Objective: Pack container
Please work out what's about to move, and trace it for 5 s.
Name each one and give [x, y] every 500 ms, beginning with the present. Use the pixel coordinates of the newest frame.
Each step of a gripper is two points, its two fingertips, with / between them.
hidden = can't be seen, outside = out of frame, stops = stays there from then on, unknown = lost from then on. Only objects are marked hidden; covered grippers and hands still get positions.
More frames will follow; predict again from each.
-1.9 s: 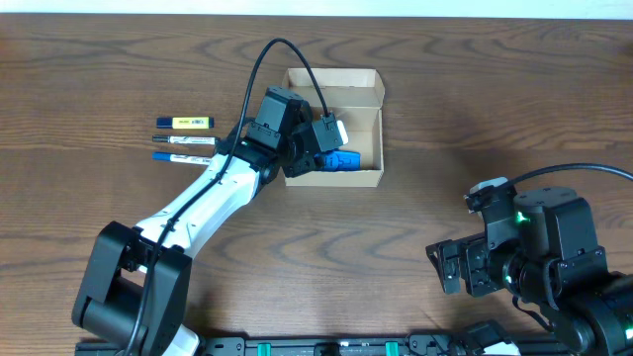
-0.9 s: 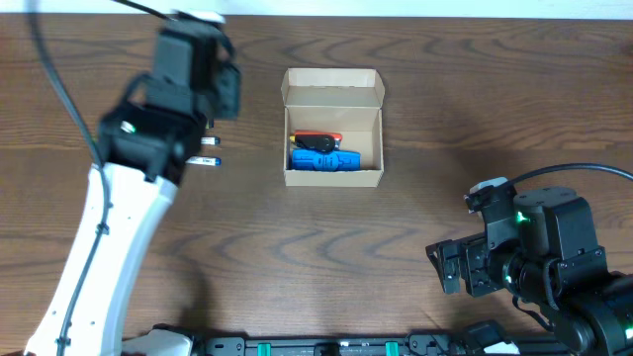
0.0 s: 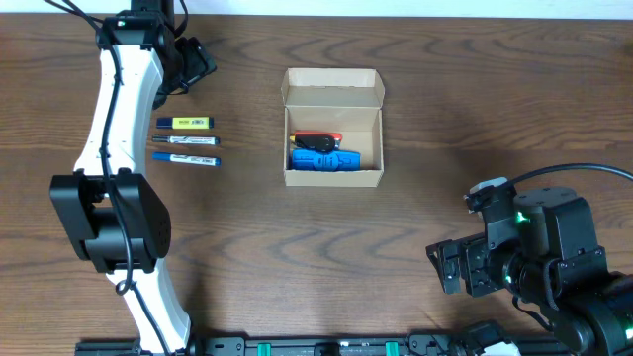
white marker with black cap: [186, 139] [186, 139] [186, 139] [186, 139] [186, 139] [182, 153] [178, 167] stops
white marker with blue cap: [187, 159] [187, 159] [187, 159] [187, 159] [187, 159] [184, 167] [178, 184] [171, 204] [167, 213] [169, 208] [171, 204]
robot's left gripper: [164, 95]/[203, 70] [170, 105]/[198, 67] [186, 127]/[199, 86] [188, 130]/[197, 93] [187, 128]/[196, 90] [189, 137]/[198, 100] [191, 130]/[197, 108] [192, 131]/[197, 110] [192, 131]/[197, 113] [194, 127]/[196, 121] [192, 119]/[196, 113]

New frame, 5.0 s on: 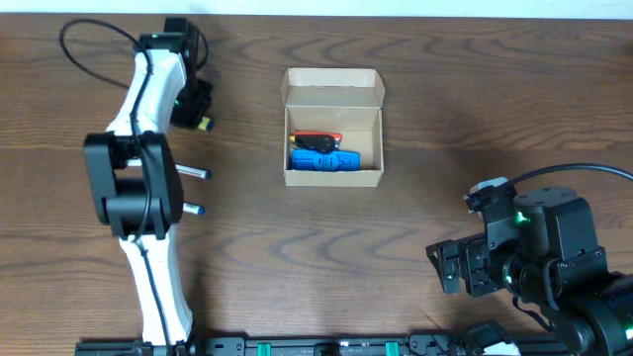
yellow highlighter with dark cap: [187, 118] [266, 96] [339, 120] [364, 139] [371, 146] [367, 148] stops
robot's left gripper: [192, 119]/[196, 113] [258, 91]/[265, 88] [343, 135]/[351, 134] [359, 140]/[366, 139] [368, 145]/[378, 144] [360, 143]/[380, 142] [315, 142]/[340, 138] [199, 124]/[227, 99] [181, 172]/[199, 145] [189, 182]/[207, 146] [187, 186]/[200, 153]

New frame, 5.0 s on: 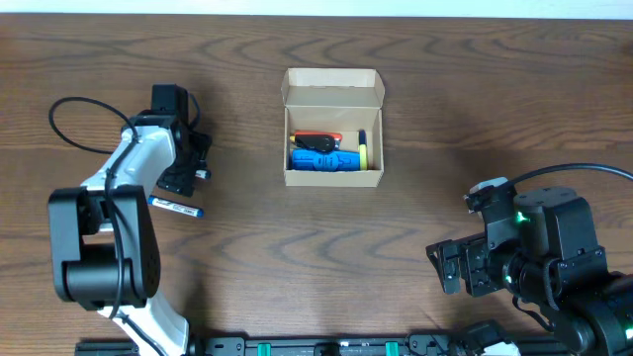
white marker with black cap: [178, 167] [179, 165] [181, 162] [190, 137] [272, 124] [344, 130] [329, 155] [324, 159] stops
robot's left gripper: [187, 186]/[200, 153] [190, 180]/[199, 157] [199, 168]/[200, 167] [207, 138]/[209, 136] [281, 106]/[283, 108] [321, 131]/[321, 133] [313, 134]/[311, 148] [301, 114]/[305, 154] [230, 78]/[275, 112] [130, 162]/[171, 136] [149, 207]/[176, 172]

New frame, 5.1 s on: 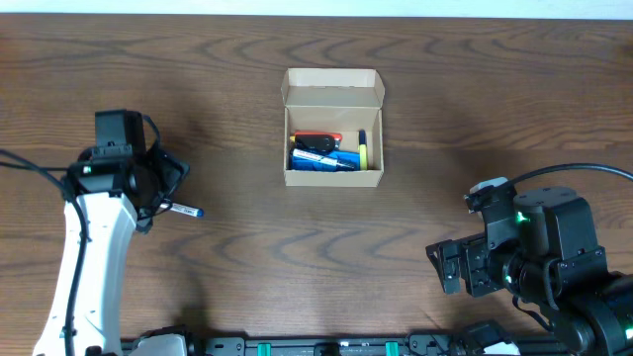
white marker with blue cap: [169, 205] [169, 205] [170, 204] [176, 199] [187, 168] [244, 145] [312, 133] [334, 130] stops
robot's left gripper: [149, 210]/[176, 173] [166, 219]/[189, 180] [176, 226]/[194, 189] [186, 204]/[186, 202] [200, 176]/[202, 175] [290, 109]/[291, 110] [333, 122]/[333, 124] [315, 129]/[315, 142] [302, 116]/[308, 150] [280, 119]/[282, 120] [250, 119]/[251, 120]

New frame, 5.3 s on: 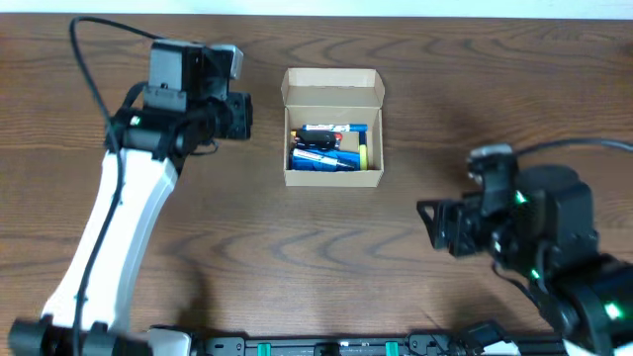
cardboard box with hinged lid: [333, 128] [333, 128] [333, 128] [332, 122] [330, 113] [331, 104] [330, 104] [330, 116] [329, 135] [329, 141] [329, 141]
robot's left gripper: [249, 107]/[250, 107] [250, 81]/[251, 80] [264, 78]/[264, 78] [282, 89]/[282, 89] [290, 82]/[290, 82] [290, 62]/[290, 62] [288, 56]/[288, 55] [282, 40]/[282, 40] [276, 86]/[276, 86] [271, 112]/[272, 112] [291, 151]/[292, 151]
robot's right gripper: [419, 202]/[458, 196] [410, 124]/[410, 124] [399, 101]/[399, 101] [376, 104]/[376, 104] [367, 90]/[367, 90] [370, 77]/[370, 77] [371, 68]/[371, 68] [375, 60]/[375, 60] [381, 86]/[381, 86] [393, 114]/[393, 114] [370, 152]/[370, 152]

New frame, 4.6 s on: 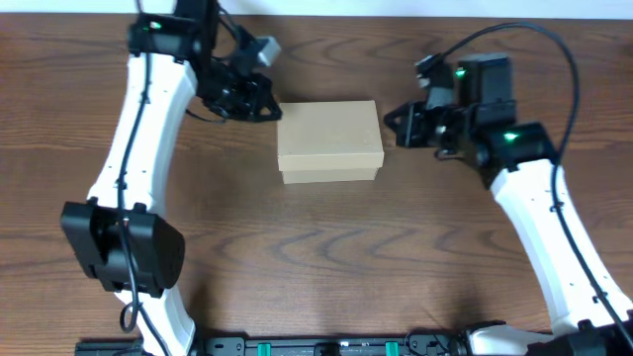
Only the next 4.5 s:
robot's left gripper: [280, 117]/[281, 117] [292, 157]/[293, 157] [290, 167]/[291, 167] [285, 207]/[286, 207] [255, 257]/[287, 278] [249, 262]/[287, 285] [196, 239]/[245, 254] [168, 229]/[217, 227] stops
robot's right gripper: [385, 121]/[385, 121] [369, 156]/[369, 156] [371, 161]/[371, 161] [415, 226]/[415, 226] [416, 289]/[449, 276] [412, 296]/[447, 288] [412, 300]/[447, 293] stops

